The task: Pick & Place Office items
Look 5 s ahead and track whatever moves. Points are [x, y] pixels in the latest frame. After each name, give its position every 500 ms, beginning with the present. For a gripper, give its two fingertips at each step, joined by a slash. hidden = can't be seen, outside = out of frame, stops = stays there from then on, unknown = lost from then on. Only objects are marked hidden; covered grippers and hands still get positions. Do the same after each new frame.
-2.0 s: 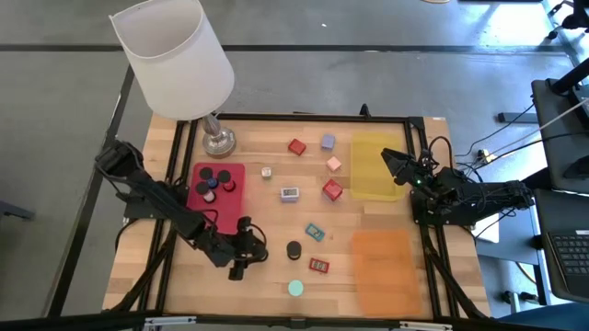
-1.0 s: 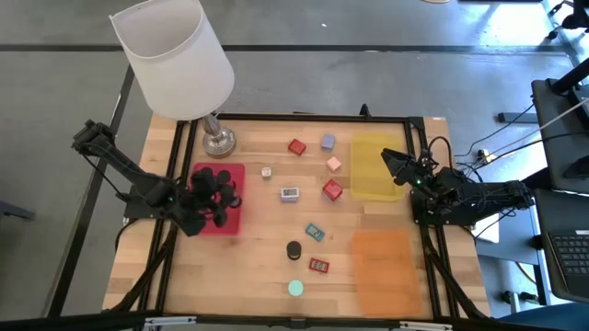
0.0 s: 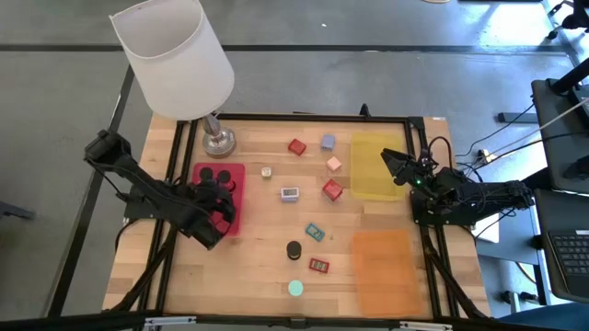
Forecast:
robot's left gripper: [221, 188]/[232, 194] [221, 183]/[232, 188] [224, 183]/[235, 188] [223, 183]/[238, 191] [224, 179]/[240, 191] [260, 197]/[270, 215] [294, 216]/[299, 237] [304, 227]/[309, 251] [300, 229]/[305, 255] [296, 231]/[301, 256] [295, 235]/[300, 258]

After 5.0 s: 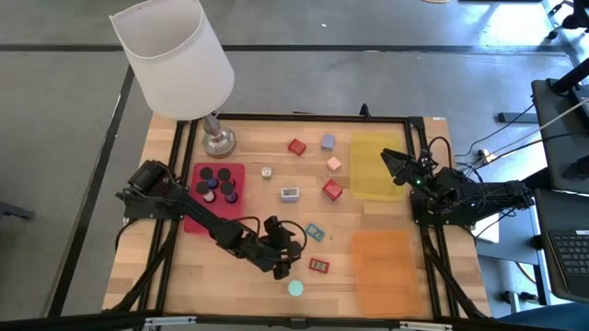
orange paint bottle with black cap: [294, 250] [293, 246] [292, 235] [252, 229] [220, 217] [210, 209] stops
robot's left gripper: [295, 235]/[300, 257] [296, 239]/[299, 251] [292, 221]/[298, 232] [251, 212]/[258, 222] [211, 205]/[221, 213] [202, 201]/[213, 206] [206, 201]/[216, 206] [204, 201]/[216, 207] [201, 196]/[216, 204] [225, 195]/[238, 206] [277, 212]/[283, 231]

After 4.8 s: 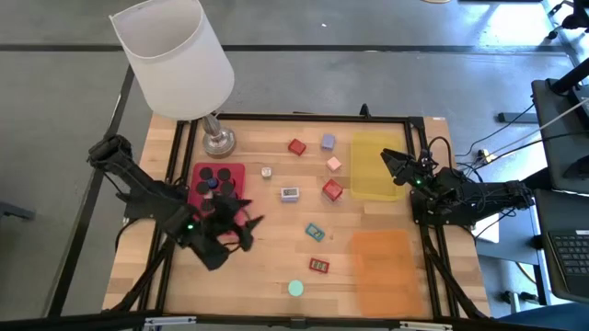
robot's left gripper: [253, 201]/[264, 215] [298, 231]/[299, 253] [311, 244]/[313, 265] [305, 267]/[302, 294] [304, 273]/[301, 298] [300, 273]/[296, 297] [300, 277]/[296, 301] [302, 269]/[305, 291] [292, 262]/[308, 274] stops

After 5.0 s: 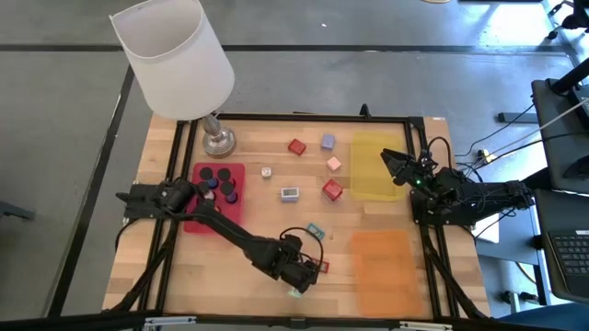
mint green bottle: [298, 280] [298, 280] [298, 280] [296, 255] [294, 230] [293, 205] [302, 205] [311, 204] [313, 206] [315, 206] [318, 205]
robot's left gripper: [290, 264]/[308, 270] [292, 266]/[309, 272] [294, 266]/[307, 272] [298, 260]/[307, 264] [300, 212]/[310, 220] [292, 194]/[302, 199] [305, 197]/[313, 203] [313, 195]/[321, 201] [315, 197]/[324, 205] [311, 199]/[322, 208] [318, 204]/[328, 217]

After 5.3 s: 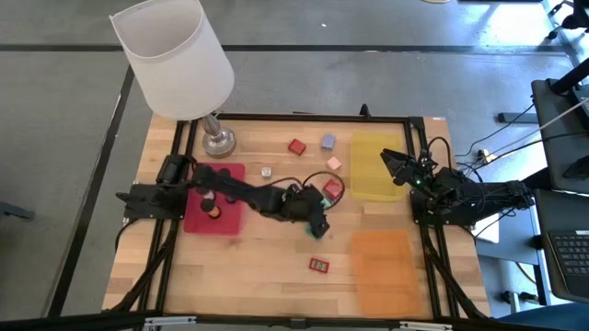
mint green bottle: [319, 205] [322, 204] [322, 204] [322, 205] [323, 206] [335, 212] [355, 216] [362, 220] [360, 215] [353, 208] [345, 202]
robot's left gripper: [314, 203]/[325, 216] [311, 205]/[320, 218] [312, 205]/[320, 219] [310, 207]/[317, 220] [311, 209]/[315, 217] [322, 210]/[325, 219] [352, 214]/[354, 225] [358, 218]/[360, 230] [357, 212]/[358, 224] [346, 203]/[348, 215] [336, 200]/[340, 211]

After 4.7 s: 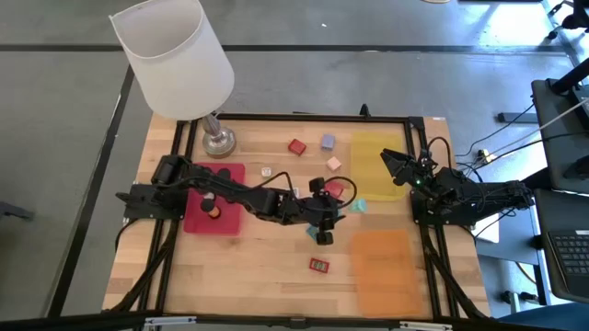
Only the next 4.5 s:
mint green bottle: [350, 205] [342, 199] [338, 195] [346, 193] [349, 196] [349, 196] [351, 200] stops
robot's left gripper: [343, 203]/[345, 214] [330, 197]/[334, 207] [328, 194]/[332, 205] [341, 198]/[346, 207] [343, 203]/[349, 211] [344, 201]/[348, 210] [344, 204]/[348, 214] [344, 204]/[347, 214] [345, 203]/[348, 215] [342, 193]/[347, 209]
robot's right gripper: [382, 153]/[384, 150] [383, 153]/[380, 155] [381, 163]/[376, 163] [381, 178]/[379, 168] [372, 197]/[368, 179] [361, 207]/[356, 186] [359, 213]/[353, 195] [357, 210]/[353, 197] [357, 209]/[353, 197] [358, 202]/[355, 190]

